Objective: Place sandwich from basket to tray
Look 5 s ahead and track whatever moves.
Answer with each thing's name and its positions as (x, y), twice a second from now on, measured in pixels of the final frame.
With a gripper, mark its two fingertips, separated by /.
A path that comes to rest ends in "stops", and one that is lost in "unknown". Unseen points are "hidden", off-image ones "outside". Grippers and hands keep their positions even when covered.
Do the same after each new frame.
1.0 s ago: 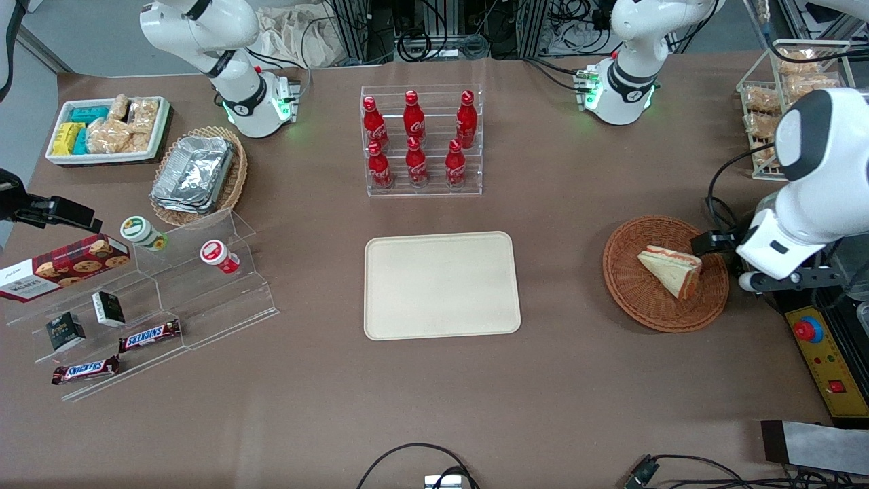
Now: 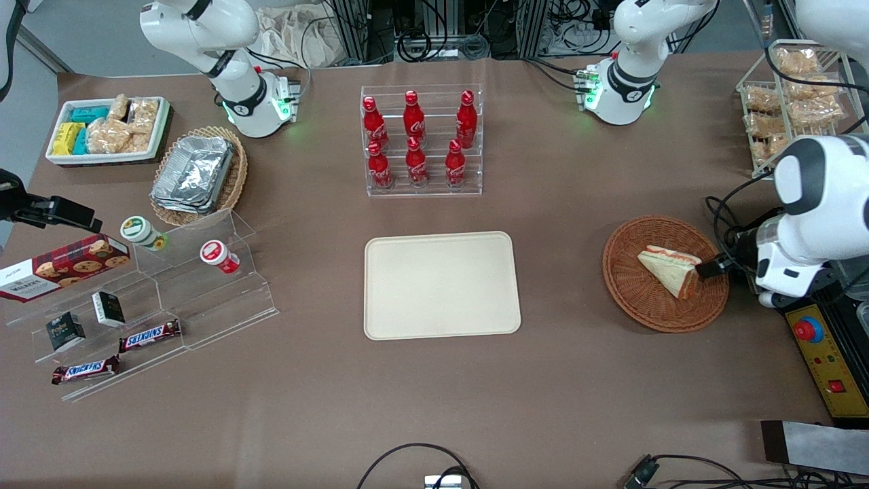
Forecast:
wrapped triangular sandwich: (672, 270) (672, 270) (672, 270) (672, 272) (665, 274) (628, 271) (560, 268) (508, 267) (498, 265) stops
gripper: (699, 269)/(735, 251) (672, 266)/(703, 249) (672, 267)/(705, 251) (665, 278)/(690, 265) (680, 282)/(692, 275) (655, 274)/(664, 271) (553, 263)/(562, 263) (501, 267)/(509, 268) (488, 264)/(507, 264) (507, 257)/(544, 256) (562, 228)/(606, 223)

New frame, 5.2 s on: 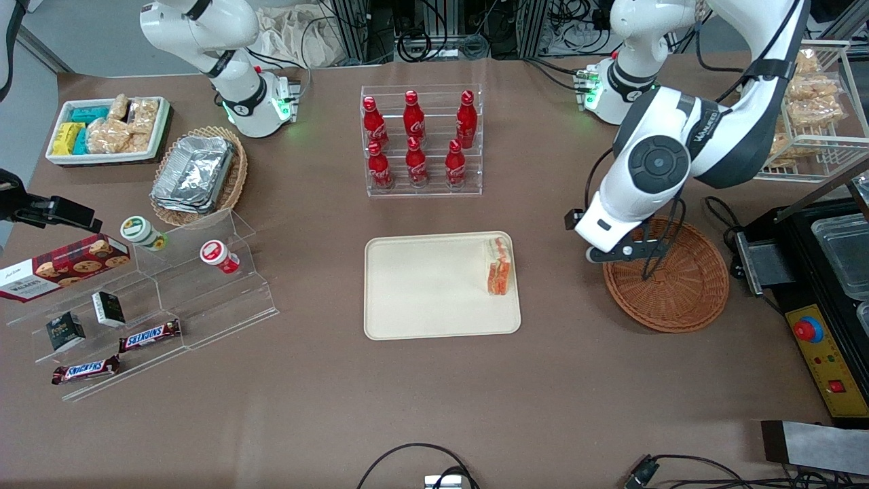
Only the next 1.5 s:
gripper: (580, 228)/(624, 223) (642, 232)/(690, 227) (672, 240)/(721, 234) (721, 218)/(773, 214)

